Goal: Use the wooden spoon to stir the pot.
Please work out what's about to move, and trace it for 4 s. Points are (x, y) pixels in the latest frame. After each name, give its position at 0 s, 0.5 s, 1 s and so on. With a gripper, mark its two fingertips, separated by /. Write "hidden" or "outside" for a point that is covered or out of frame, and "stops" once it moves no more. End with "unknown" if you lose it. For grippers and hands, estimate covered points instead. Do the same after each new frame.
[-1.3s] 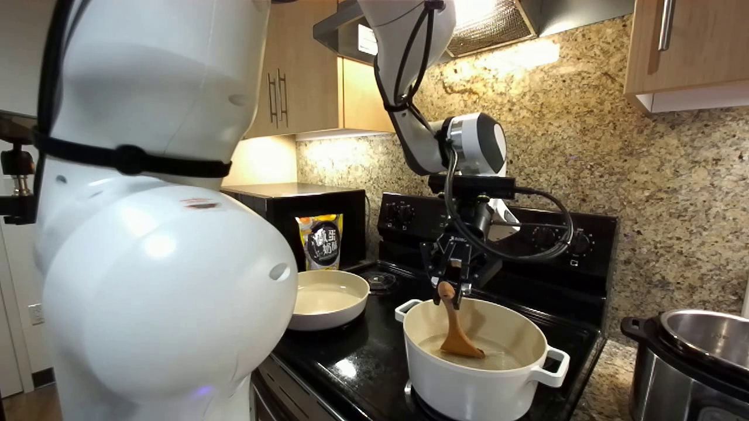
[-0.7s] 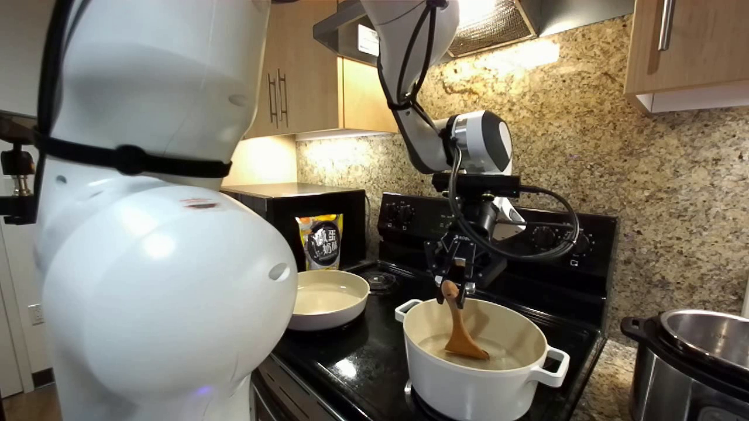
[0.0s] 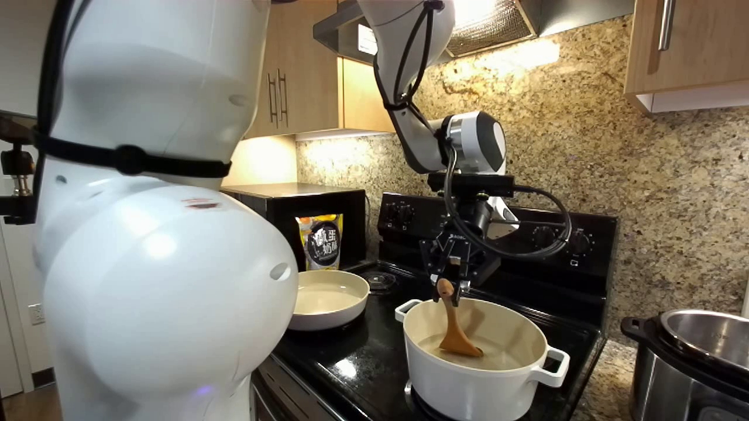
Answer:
wooden spoon: (455, 327) (471, 324) (478, 328) (466, 336) (458, 343) (457, 348) stops
gripper: (455, 304)/(439, 300) (470, 294)/(454, 291) (481, 308)/(464, 304) (459, 321)/(443, 316) (450, 339)/(434, 333) (445, 366)/(427, 358) (462, 365)/(419, 348) (477, 340)/(419, 321) (484, 317)/(423, 304)

